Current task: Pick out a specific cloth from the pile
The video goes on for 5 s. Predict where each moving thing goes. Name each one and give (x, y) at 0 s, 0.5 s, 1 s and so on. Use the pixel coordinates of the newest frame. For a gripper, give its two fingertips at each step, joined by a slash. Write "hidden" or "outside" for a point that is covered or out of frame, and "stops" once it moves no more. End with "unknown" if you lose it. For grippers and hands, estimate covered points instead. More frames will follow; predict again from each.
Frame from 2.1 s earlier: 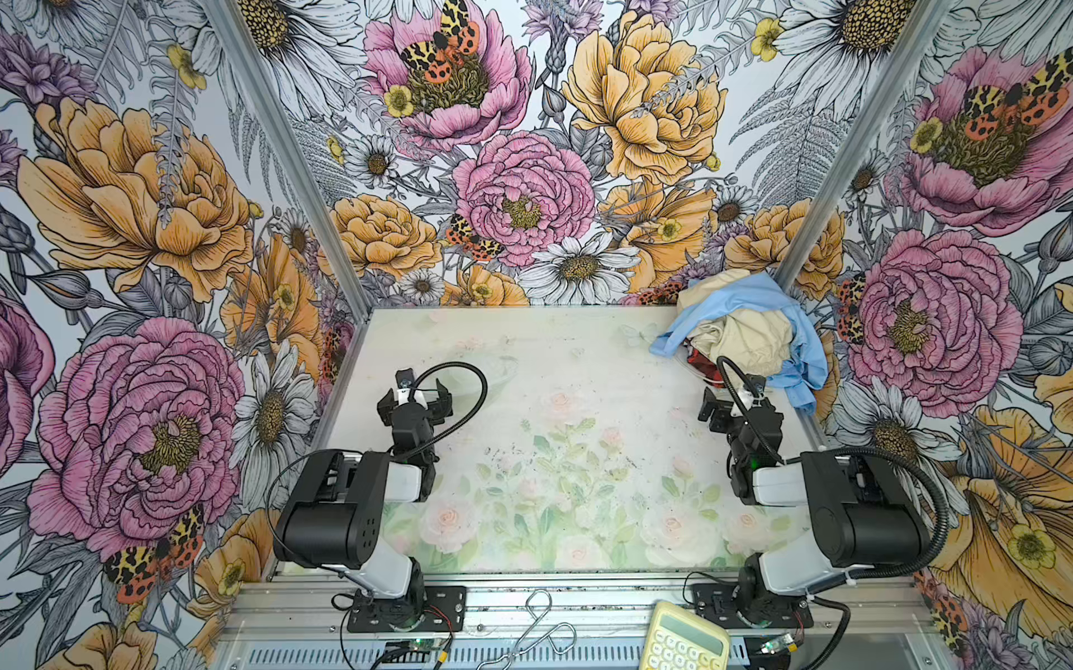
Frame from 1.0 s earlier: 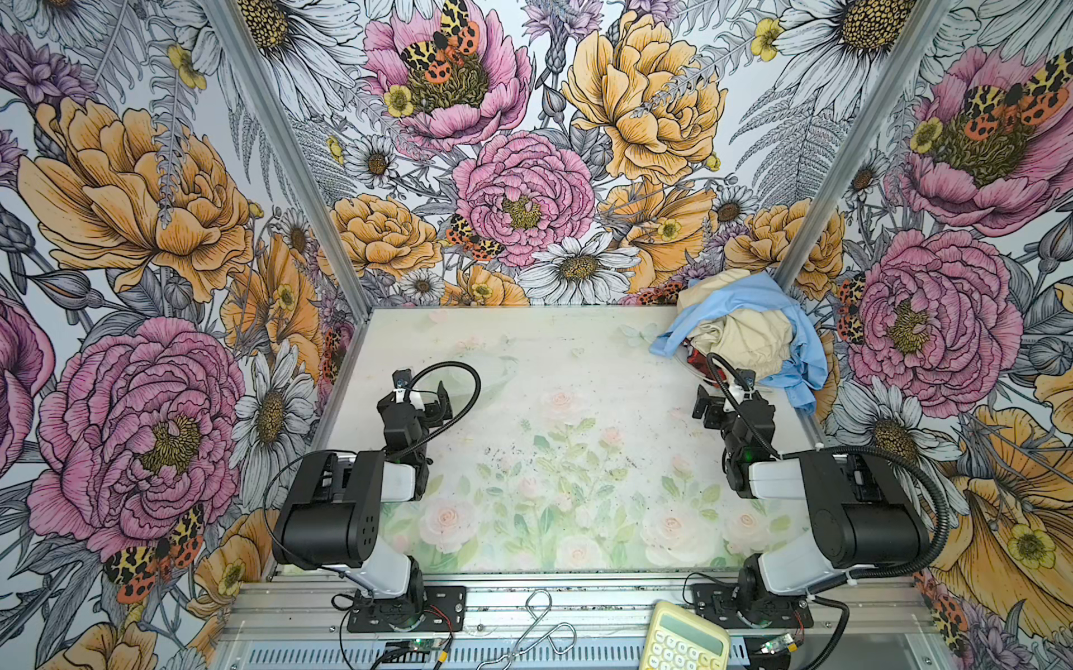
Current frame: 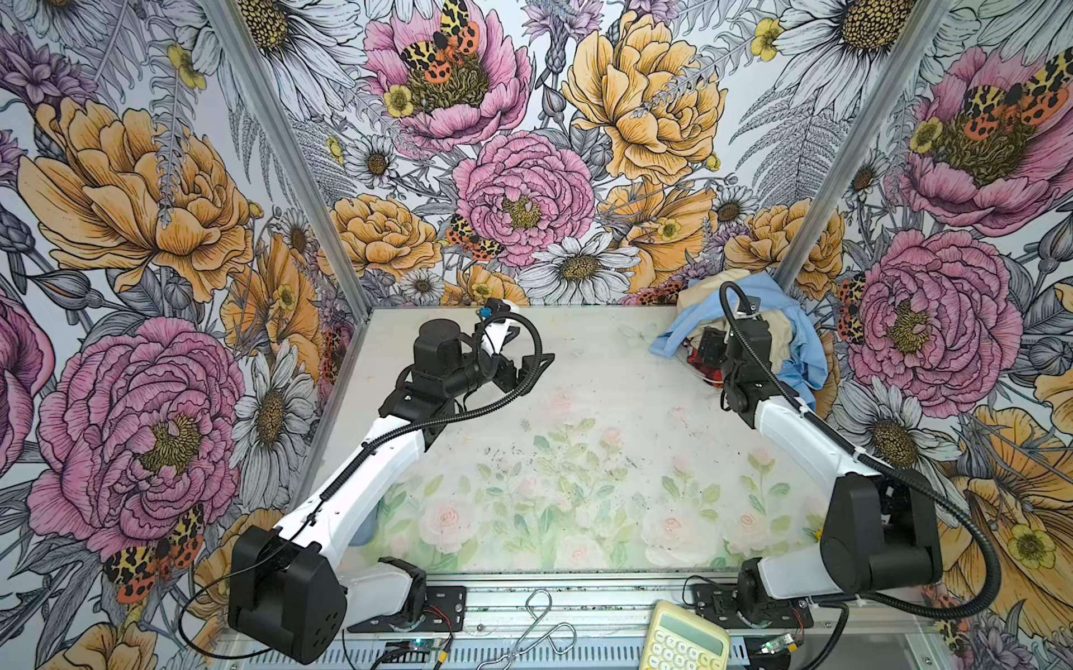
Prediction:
red and black plaid shirt: (718, 355) (718, 355) (719, 358) (719, 358) (720, 358) (706, 331) (674, 276) (653, 314) (634, 303) (591, 287) (573, 315)
beige cloth: (743, 330) (746, 329) (746, 328) (746, 328) (748, 327) (737, 317) (710, 300) (683, 365) (705, 367) (700, 356) (697, 353)
robot's left gripper: (521, 331)/(554, 357) (524, 327)/(555, 352) (528, 328)/(557, 355) (527, 324)/(556, 352) (526, 324)/(554, 351) (522, 322)/(551, 348) (509, 315)/(539, 341) (487, 307)/(520, 330) (487, 306)/(519, 329) (418, 304)/(457, 316) (418, 314)/(454, 317)
robot's right gripper: (710, 331)/(747, 338) (686, 367)/(706, 373) (689, 359)/(706, 367) (691, 356)/(703, 362) (695, 358)/(696, 359) (720, 299)/(721, 299) (749, 136)/(751, 137) (721, 240)/(722, 241) (709, 269)/(710, 270) (507, 203)/(508, 204) (530, 284)/(538, 306)

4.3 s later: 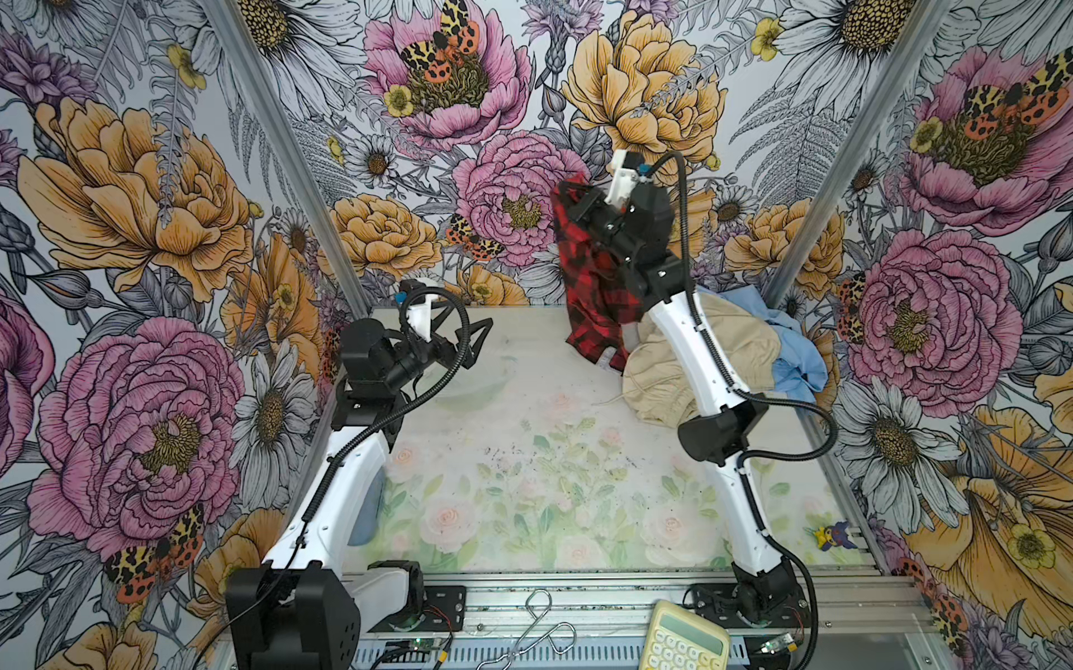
red and black plaid shirt: (599, 276) (580, 304) (561, 331) (525, 340) (419, 272) (312, 204) (431, 355) (485, 301) (485, 330) (486, 358) (480, 373)
robot's left gripper: (455, 303)/(490, 321) (407, 305)/(445, 312) (492, 338)/(524, 342) (502, 375)/(530, 382) (492, 281)/(493, 281) (296, 92)/(297, 91) (444, 230)/(445, 230) (401, 224)/(402, 224) (376, 244)/(377, 244) (493, 276)/(494, 277) (398, 310)/(399, 310)
robot's right gripper: (565, 183)/(565, 184) (534, 238)/(536, 247) (578, 337)/(597, 359) (650, 396)/(687, 405) (656, 400)/(694, 408) (654, 404)/(692, 411) stops

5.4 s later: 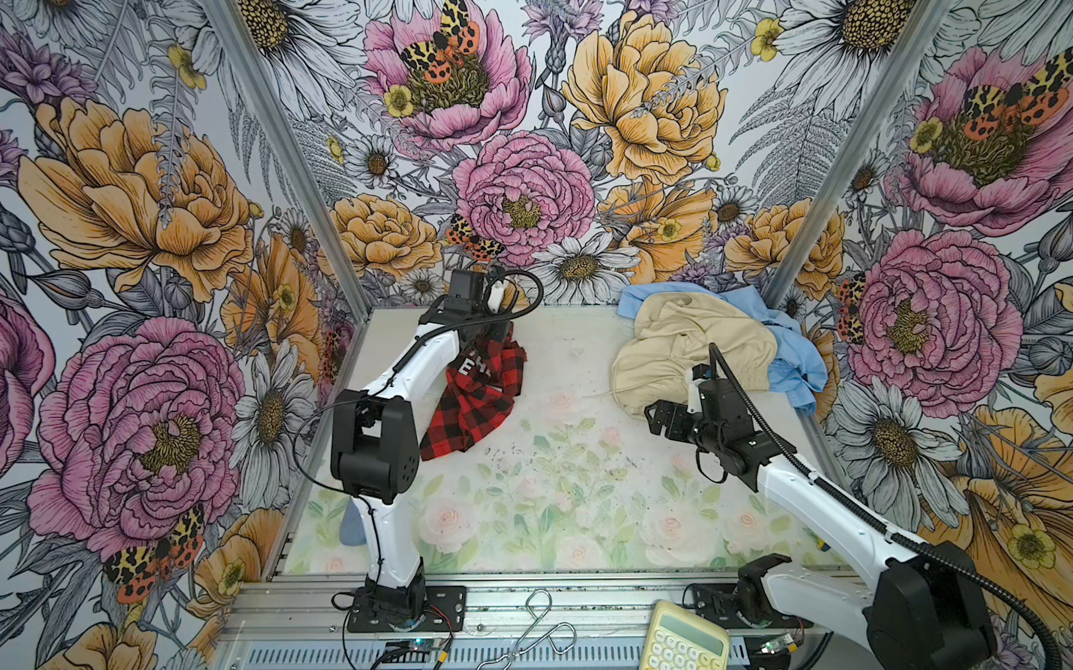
red and black plaid shirt: (474, 382) (474, 382) (474, 381) (474, 379) (480, 371) (486, 362) stops
robot's left gripper: (501, 319)/(503, 319) (462, 324)/(501, 338) (461, 412)/(496, 424) (447, 436)/(477, 445) (464, 437)/(466, 438) (483, 378)/(484, 378) (481, 321)/(483, 321) (483, 341)/(484, 341) (455, 313)/(494, 317) (470, 358)/(504, 366) (474, 360)/(492, 364)

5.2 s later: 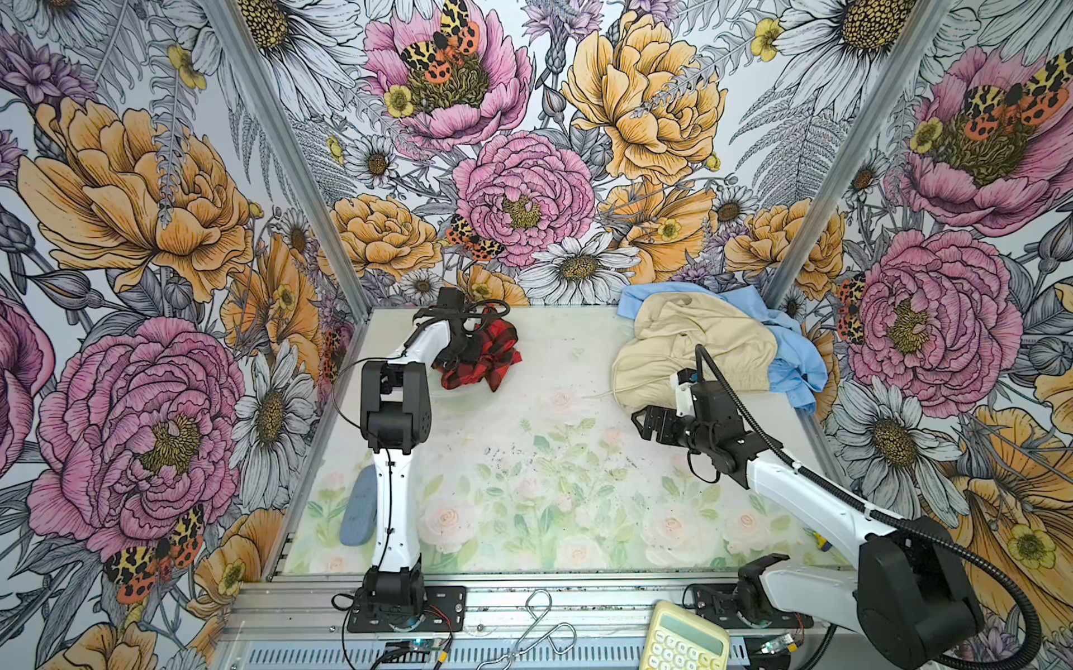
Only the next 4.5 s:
red and black plaid shirt: (478, 350) (437, 347) (421, 338) stops
robot's left gripper: (471, 358)/(472, 359) (427, 358)/(431, 357) (416, 346)/(419, 344) (401, 353)/(435, 338) (380, 334)/(417, 319) (388, 366)/(433, 354) (389, 409)/(433, 396) (396, 396)/(439, 388) stops
robot's right gripper: (632, 417)/(666, 422) (630, 417)/(664, 423) (626, 417)/(659, 422) (624, 418)/(657, 422) (626, 411)/(660, 416) (649, 409)/(683, 415) (702, 421)/(750, 428) (715, 419)/(763, 429) (707, 396)/(751, 403) (697, 387)/(741, 390)

